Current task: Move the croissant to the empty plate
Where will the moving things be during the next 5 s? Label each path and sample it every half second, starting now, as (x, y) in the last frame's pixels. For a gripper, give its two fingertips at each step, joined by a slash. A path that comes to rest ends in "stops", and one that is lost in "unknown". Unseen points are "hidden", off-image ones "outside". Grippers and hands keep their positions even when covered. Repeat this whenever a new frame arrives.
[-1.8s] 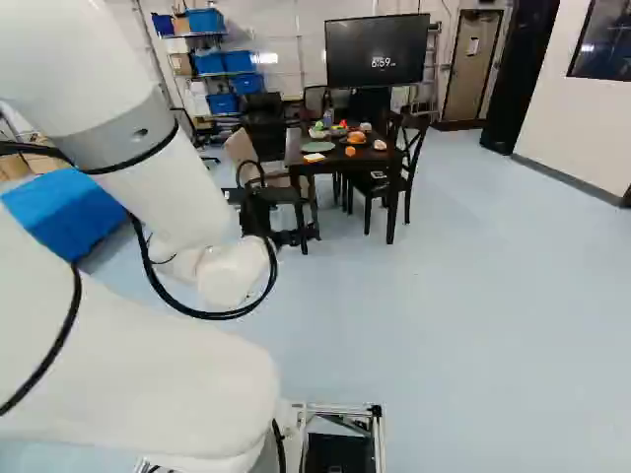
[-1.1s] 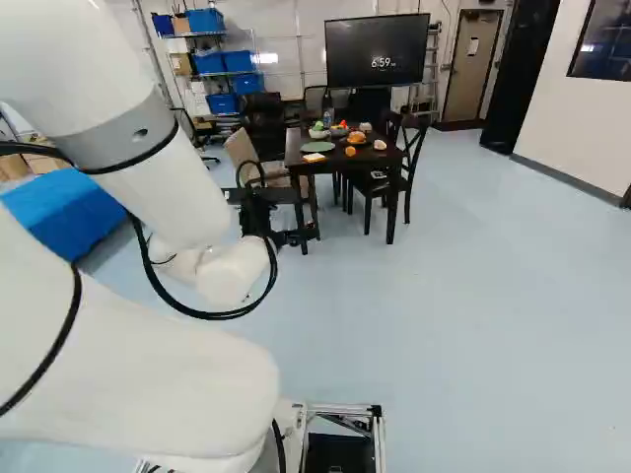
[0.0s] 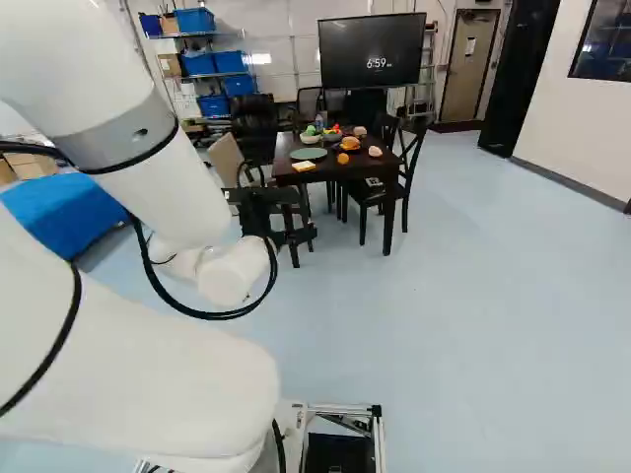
golden croissant: (342, 159) (340, 165) (327, 171) (310, 178) (296, 187) (289, 197) (302, 207) (321, 216) (324, 224) (322, 230) (320, 235)

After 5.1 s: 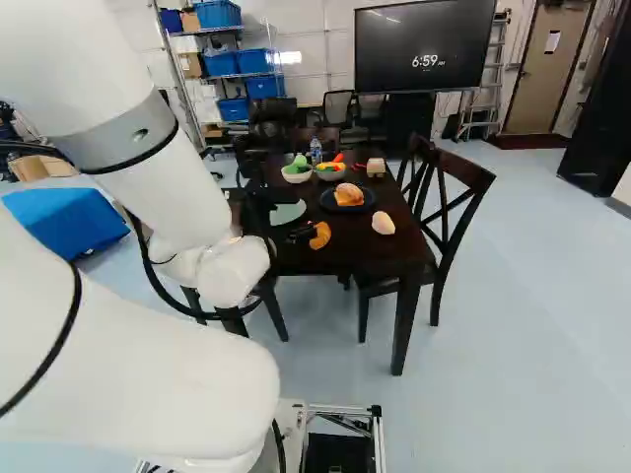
black gripper with red fingertips: (269, 226)/(314, 227) (269, 226)/(314, 227) (269, 226)/(314, 227) (273, 222)/(317, 223) (280, 218)/(325, 219) (284, 217)/(328, 219) (286, 217)/(330, 220) (288, 219)/(333, 222) (289, 224)/(335, 227) (290, 231)/(336, 233) (291, 235)/(336, 237)

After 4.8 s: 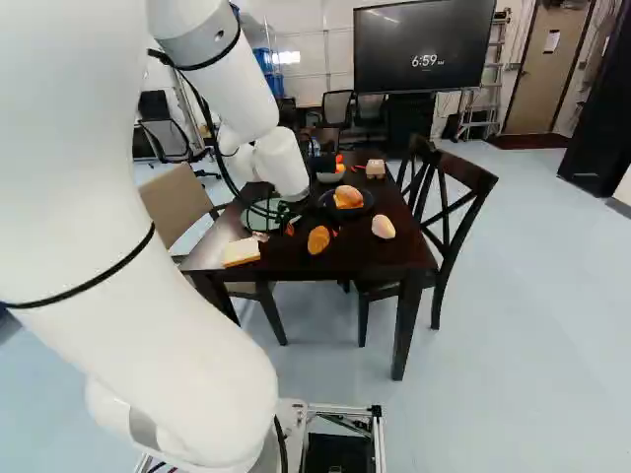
golden croissant: (318, 239) (318, 239) (318, 239) (318, 239) (318, 239) (317, 239) (315, 239) (315, 239) (313, 235) (309, 229) (296, 222)
black gripper with red fingertips: (290, 234)/(335, 236) (292, 238)/(337, 240) (294, 241)/(337, 242) (297, 241)/(334, 242) (299, 242)/(332, 242) (302, 242)/(329, 242) (303, 241)/(328, 242) (304, 240)/(327, 242) (302, 236)/(325, 238) (298, 230)/(321, 231) (285, 222)/(307, 222)

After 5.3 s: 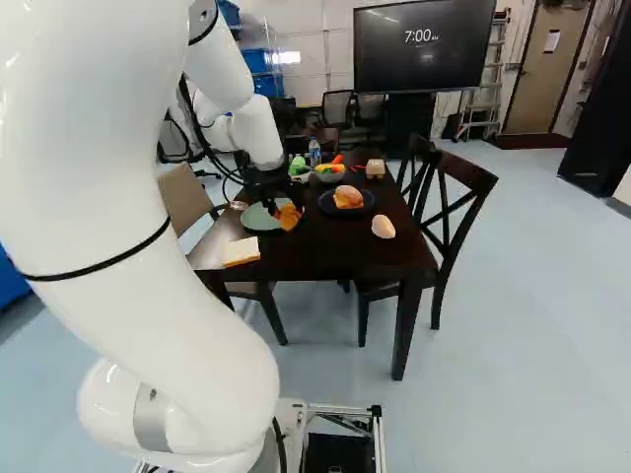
golden croissant: (288, 217) (276, 206) (265, 200) (266, 200) (271, 202) (273, 207) (277, 211) stops
black gripper with red fingertips: (277, 217)/(299, 217) (265, 207)/(288, 206) (253, 201)/(277, 200) (255, 201)/(278, 200) (260, 203)/(282, 202) (262, 208)/(284, 207) (262, 212)/(288, 210) (258, 210)/(291, 206) (255, 207)/(293, 202) (257, 203)/(296, 199) (259, 199)/(299, 195)

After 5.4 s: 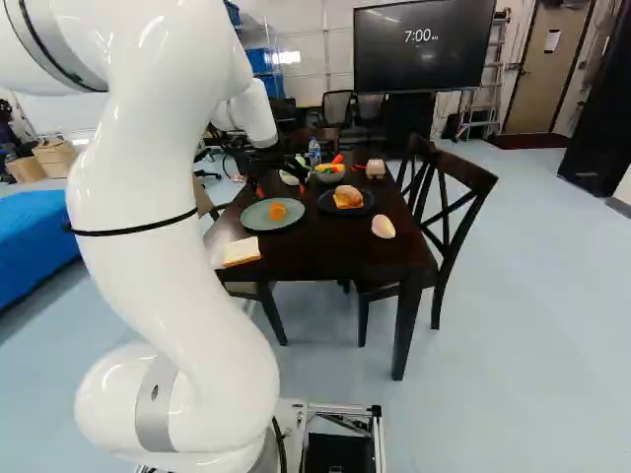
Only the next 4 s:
black gripper with red fingertips: (260, 196)/(302, 192) (260, 197)/(303, 193) (261, 198)/(304, 195) (263, 201)/(305, 198) (264, 204)/(306, 203) (265, 208)/(308, 208) (266, 213)/(310, 213) (267, 217)/(311, 218) (268, 221)/(312, 222)

